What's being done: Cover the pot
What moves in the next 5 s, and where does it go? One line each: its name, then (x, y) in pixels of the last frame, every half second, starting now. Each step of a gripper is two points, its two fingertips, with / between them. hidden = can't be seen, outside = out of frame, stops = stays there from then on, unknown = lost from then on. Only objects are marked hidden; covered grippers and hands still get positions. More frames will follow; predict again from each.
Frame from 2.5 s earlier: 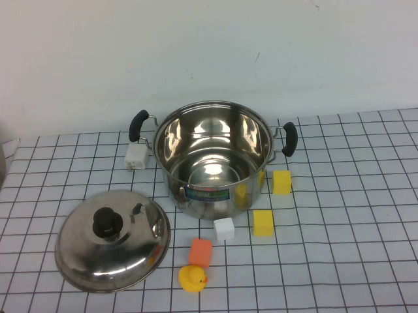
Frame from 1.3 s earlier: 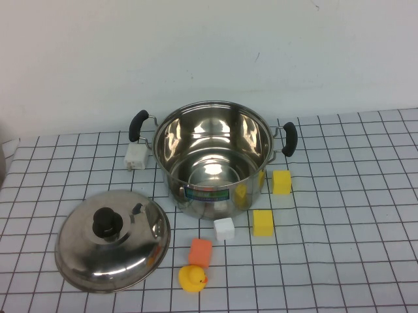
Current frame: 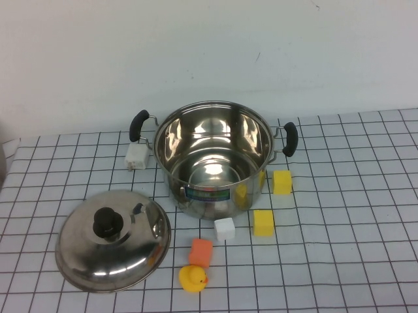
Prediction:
steel lid with black knob: (113, 241) (113, 241) (113, 241) (113, 241) (113, 241) (113, 241) (105, 225) (85, 185) (105, 141) (193, 116) (216, 123)
robot's left gripper: outside outside (61, 147)/(61, 147) (68, 175)/(78, 174) (84, 215)/(115, 214) (90, 195)/(119, 197) (99, 202)/(116, 203) (68, 172)/(87, 170) (83, 92)/(104, 96) (186, 69)/(204, 72) (212, 82)/(229, 84)

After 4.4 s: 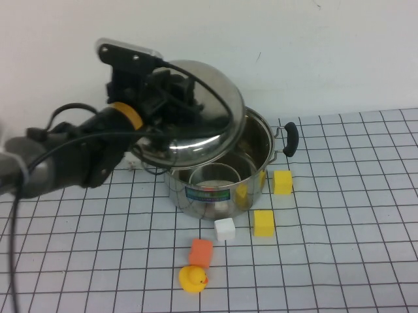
steel lid with black knob: (187, 114) (216, 121) (220, 129) (225, 137) (227, 138) (227, 139) (226, 138) (226, 139) (225, 138) (225, 138) (224, 142)
steel pot with black handles: (214, 158) (214, 158) (217, 159) (220, 159) stops
robot's left gripper: (175, 68)/(193, 71) (212, 78)/(228, 80) (218, 90)/(234, 92) (231, 94)/(247, 98) (233, 97)/(250, 101) (232, 98)/(249, 101) (224, 97)/(240, 101) (232, 97)/(248, 100) (229, 97)/(245, 101) (227, 99)/(243, 102) (226, 102)/(242, 105)

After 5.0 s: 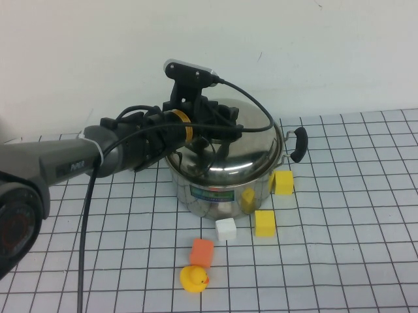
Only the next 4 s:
robot's left gripper: (226, 102)/(242, 105) (206, 67)/(233, 72) outside (59, 87)/(59, 87) outside outside outside outside outside

